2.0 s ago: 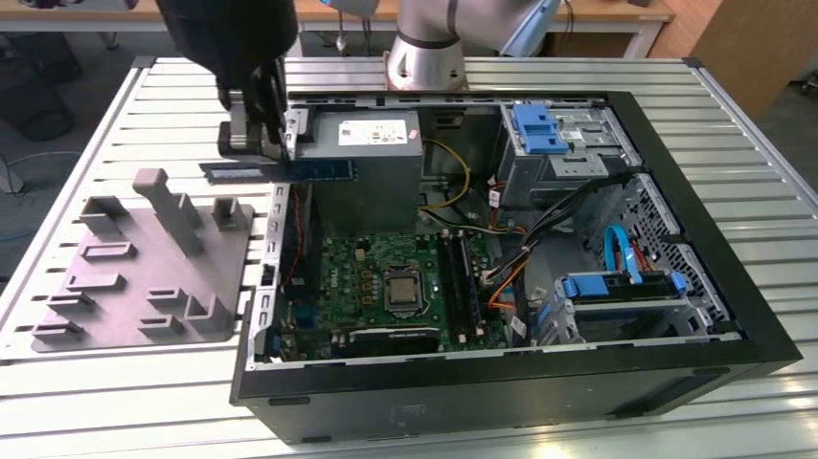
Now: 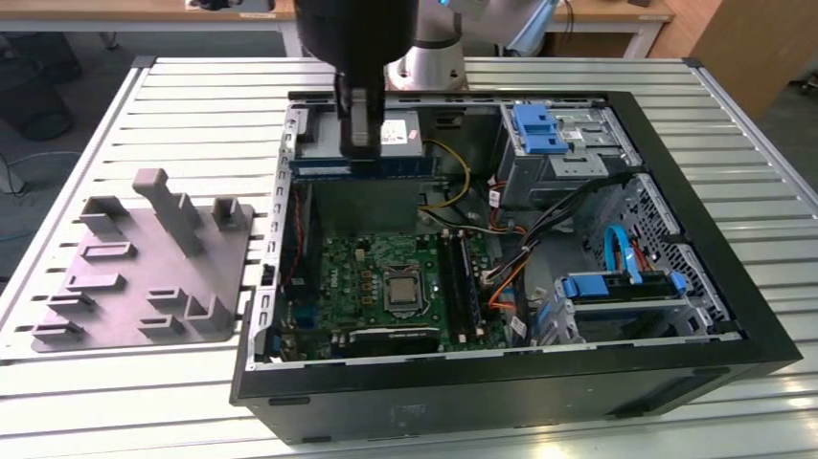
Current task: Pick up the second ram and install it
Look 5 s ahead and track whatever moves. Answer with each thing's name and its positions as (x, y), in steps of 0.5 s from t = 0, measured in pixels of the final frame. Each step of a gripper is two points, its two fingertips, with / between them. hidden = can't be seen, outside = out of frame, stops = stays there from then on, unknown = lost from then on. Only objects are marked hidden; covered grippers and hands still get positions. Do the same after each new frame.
blue RAM stick: (362, 167) (383, 167) (404, 167) (423, 167) (442, 167) (460, 166) (477, 165) (495, 164) (513, 164) (529, 164) (545, 164)
gripper: (364, 173)/(364, 176) (385, 172)/(385, 175) (406, 170)/(406, 174) (425, 169)/(425, 173) (443, 168)/(443, 172) (461, 167)/(461, 171) (478, 167)/(479, 170) (496, 166)/(497, 169) (514, 165)/(515, 168) (531, 164)/(532, 167) (548, 163)/(549, 166)

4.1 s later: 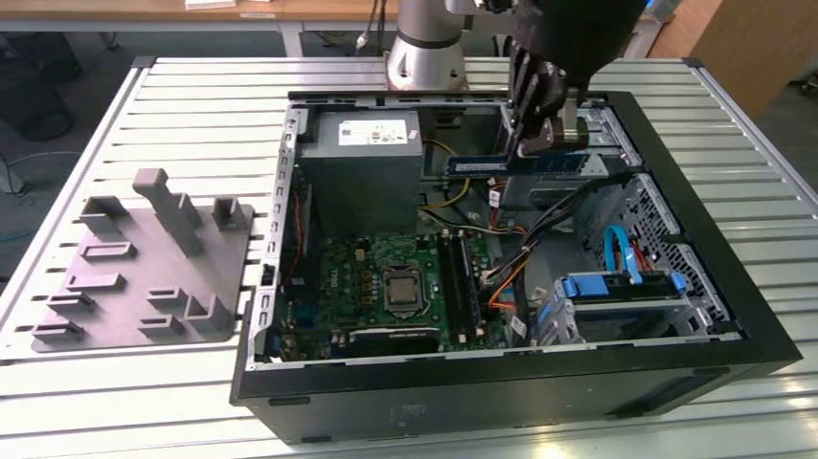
blue RAM stick: (516, 164) (533, 164) (549, 164) (564, 163) (579, 163) (592, 163) (596, 164) (589, 167) (581, 170) (573, 173) (563, 178)
gripper: (517, 165)/(518, 168) (535, 164)/(536, 167) (551, 163)/(552, 166) (566, 163)/(567, 166) (580, 162)/(582, 165) (595, 162)/(596, 165) (608, 161)/(610, 164) (621, 161)/(622, 164) (611, 163)/(612, 166) (586, 168)/(587, 171) (565, 177)/(566, 180)

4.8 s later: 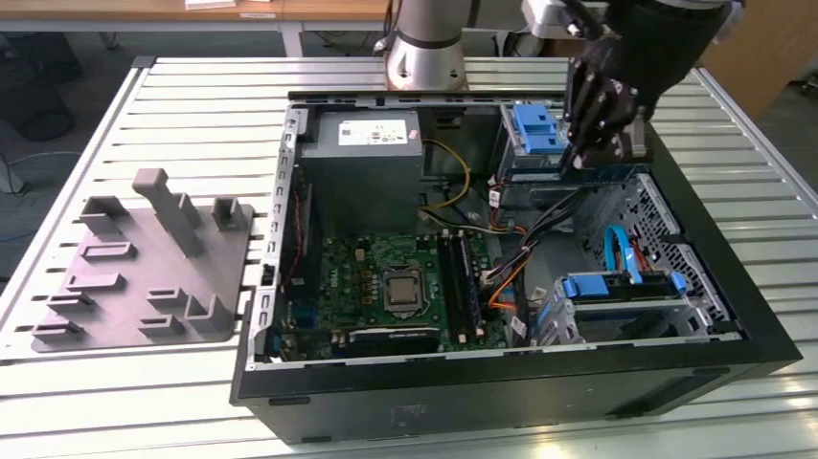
blue RAM stick: (569, 175) (554, 182) (541, 190) (530, 200) (522, 211) (519, 216) (517, 219) (516, 222) (514, 226) (512, 229) (509, 234)
gripper: (572, 173)/(573, 176) (556, 182)/(557, 185) (542, 189)/(543, 192) (533, 199)/(534, 202) (527, 211)/(528, 214) (525, 218)/(525, 221) (523, 224)/(524, 227) (522, 225)/(523, 228) (522, 225)/(523, 228) (517, 228)/(518, 231) (512, 235)/(512, 238)

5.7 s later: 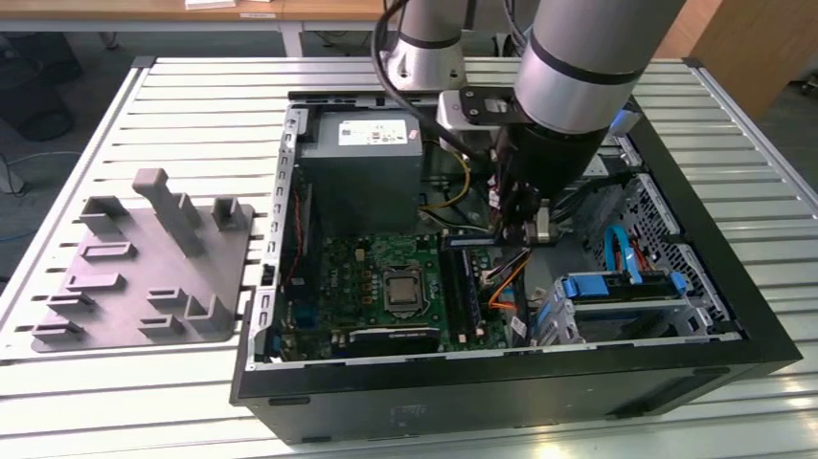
blue RAM stick: (505, 240) (500, 246) (495, 251) (489, 254) (482, 258) (463, 258) (445, 256) (436, 251) stops
gripper: (507, 241)/(508, 244) (504, 246)/(504, 249) (500, 251)/(501, 254) (497, 256)/(498, 259) (485, 258)/(486, 261) (469, 258)/(469, 261) (451, 258)/(452, 261) (441, 253)/(441, 256) (438, 246)/(439, 249) stops

